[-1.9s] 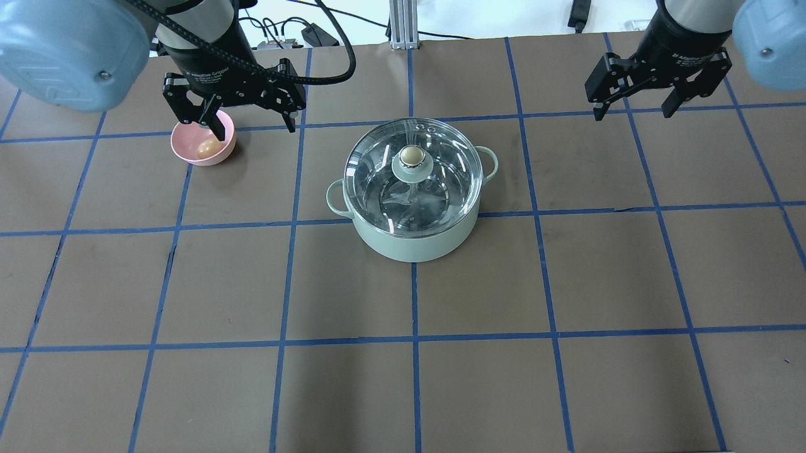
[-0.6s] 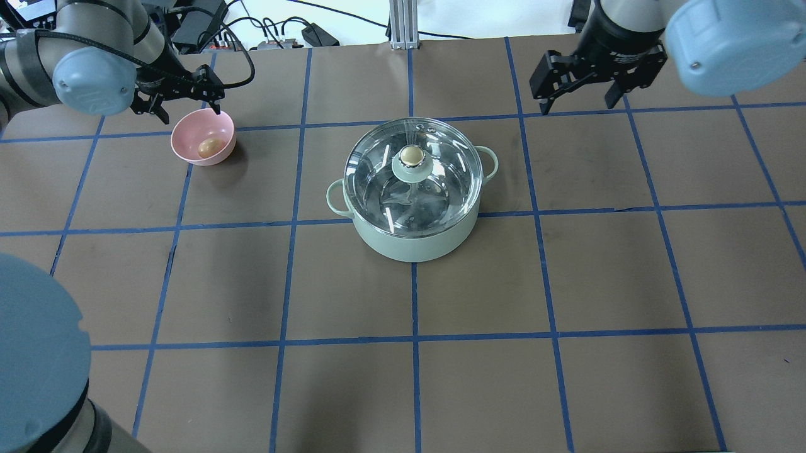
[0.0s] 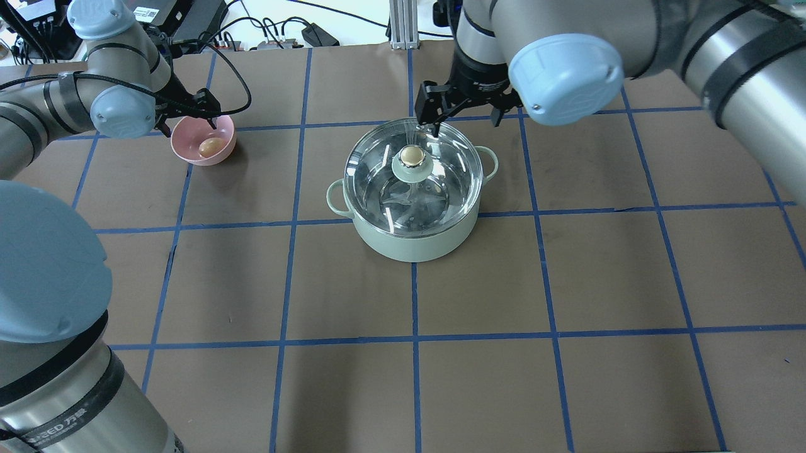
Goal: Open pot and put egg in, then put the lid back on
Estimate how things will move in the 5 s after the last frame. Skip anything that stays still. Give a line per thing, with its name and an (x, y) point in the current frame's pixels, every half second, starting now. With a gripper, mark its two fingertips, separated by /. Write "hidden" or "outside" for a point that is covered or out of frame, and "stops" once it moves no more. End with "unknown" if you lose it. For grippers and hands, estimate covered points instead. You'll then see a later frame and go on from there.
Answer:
brown egg: (209, 147) (209, 147) (209, 147) (209, 147) (209, 147) (207, 146) (202, 145) (192, 136) (175, 117) (174, 115) (200, 103)
glass pot lid: (413, 177) (413, 177) (413, 177) (413, 177) (413, 177) (412, 177) (411, 177) (416, 170) (436, 148) (549, 119) (611, 119)
robot's left gripper: (171, 133)/(213, 125) (179, 133)/(220, 127) (184, 138)/(224, 136) (185, 141)/(224, 139) (188, 143)/(226, 142) (195, 146)/(223, 145) (198, 145)/(219, 144) (178, 121)/(200, 120) (167, 109)/(190, 107) (166, 107)/(189, 105) (185, 98)/(208, 95)
robot's right gripper: (436, 135)/(492, 126) (378, 151)/(431, 143) (373, 165)/(424, 156) (377, 174)/(427, 165) (380, 175)/(431, 164) (381, 176)/(431, 167) (391, 176)/(427, 170) (398, 169)/(424, 166) (436, 132)/(466, 131) (563, 102)/(596, 103) (607, 108)/(640, 108)

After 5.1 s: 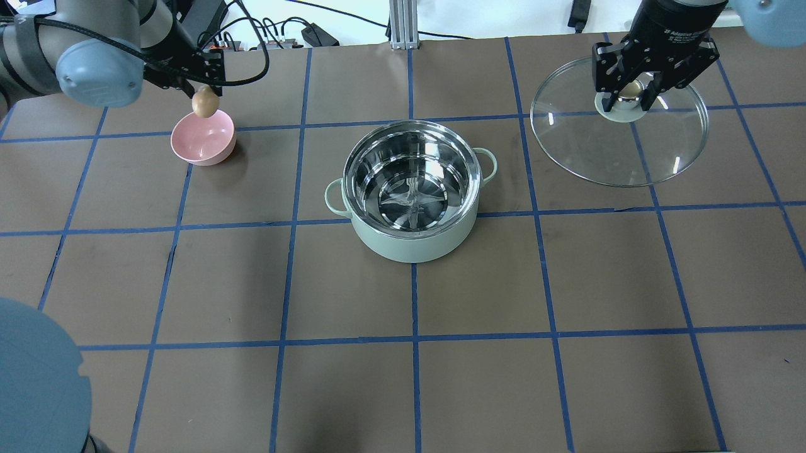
brown egg: (205, 101) (314, 100) (401, 144) (406, 156) (409, 165) (396, 165) stops
glass pot lid: (620, 121) (621, 122) (625, 125) (626, 125) (626, 123) (597, 122) (518, 138) (446, 159) (418, 178) (411, 182) (411, 181)
robot's left gripper: (195, 94)/(219, 92) (300, 91)/(325, 89) (388, 134)/(414, 132) (395, 149)/(421, 148) (381, 146)/(434, 144) (334, 131)/(395, 127) (217, 153)/(288, 143) (202, 155)/(272, 149) stops
robot's right gripper: (608, 109)/(641, 108) (609, 111)/(643, 110) (612, 113)/(646, 111) (616, 114)/(649, 111) (615, 113)/(648, 110) (590, 112)/(623, 110) (514, 125)/(545, 120) (429, 156)/(457, 149) (404, 177)/(431, 170) stops

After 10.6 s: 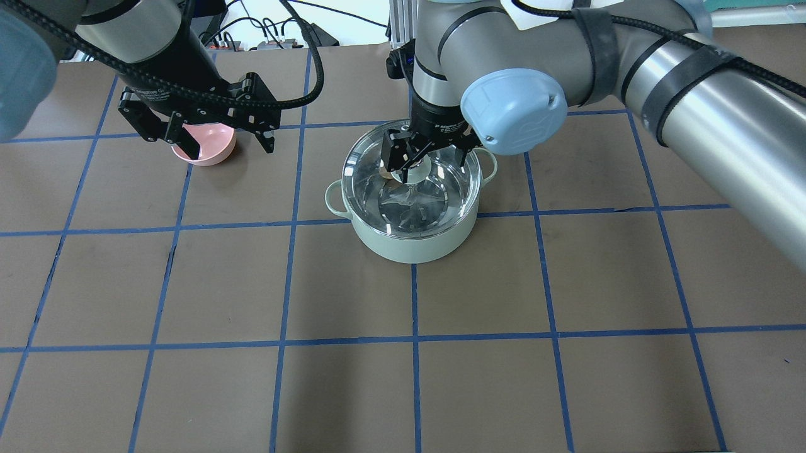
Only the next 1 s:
robot's right gripper: (404, 182)/(456, 167) (507, 126)/(566, 120) (574, 110)/(638, 108)

